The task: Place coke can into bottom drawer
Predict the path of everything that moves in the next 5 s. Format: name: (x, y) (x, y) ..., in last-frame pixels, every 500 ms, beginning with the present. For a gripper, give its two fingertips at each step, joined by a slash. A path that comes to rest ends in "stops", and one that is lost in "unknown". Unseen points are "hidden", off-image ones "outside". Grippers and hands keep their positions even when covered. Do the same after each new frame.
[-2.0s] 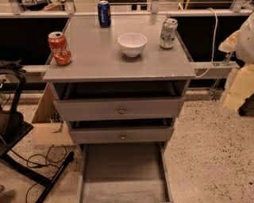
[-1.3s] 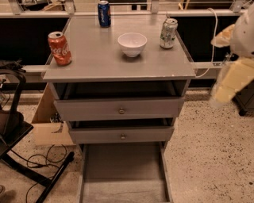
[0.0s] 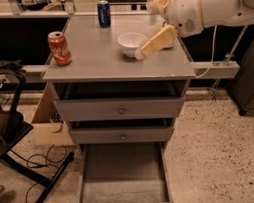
robot gripper: (137, 56)/(148, 6) (128, 56)/(140, 10) (101, 54)/(120, 21) (79, 54)/(101, 25) (64, 49)/(87, 23) (55, 49)/(79, 25) (45, 50)/(72, 26) (45, 50)/(68, 30) (47, 45)/(58, 34) stops

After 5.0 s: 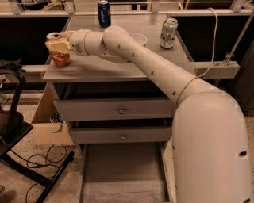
red coke can: (58, 49) (66, 48) (74, 66) (81, 94) (97, 113) (113, 126) (120, 134) (121, 141) (121, 146) (120, 153) (121, 162)
robot gripper: (46, 44)/(56, 35) (54, 45)/(65, 32) (61, 64)/(73, 49) (67, 93)/(81, 75) (85, 114)/(98, 96) (104, 128)/(115, 112) (112, 136)/(123, 121) (113, 142)/(124, 128) (114, 147)/(123, 133) (115, 155)/(122, 141) (116, 165)/(122, 151)

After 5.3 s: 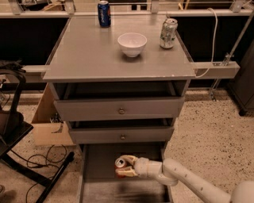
red coke can: (121, 168) (121, 171) (121, 174) (121, 176) stops
robot gripper: (116, 171)/(122, 157) (116, 174)/(122, 160) (116, 177)/(122, 163) (116, 178)/(122, 165) (116, 178)/(123, 165) (117, 178)/(123, 165) (117, 177)/(123, 164) (118, 185)/(126, 160) (123, 188)/(132, 156) (129, 195)/(135, 158) (131, 201)/(133, 167)

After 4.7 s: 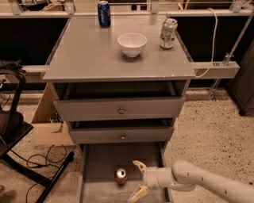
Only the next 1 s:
robot gripper: (130, 201)/(133, 162) (133, 201)/(134, 167) (138, 201)/(139, 167)

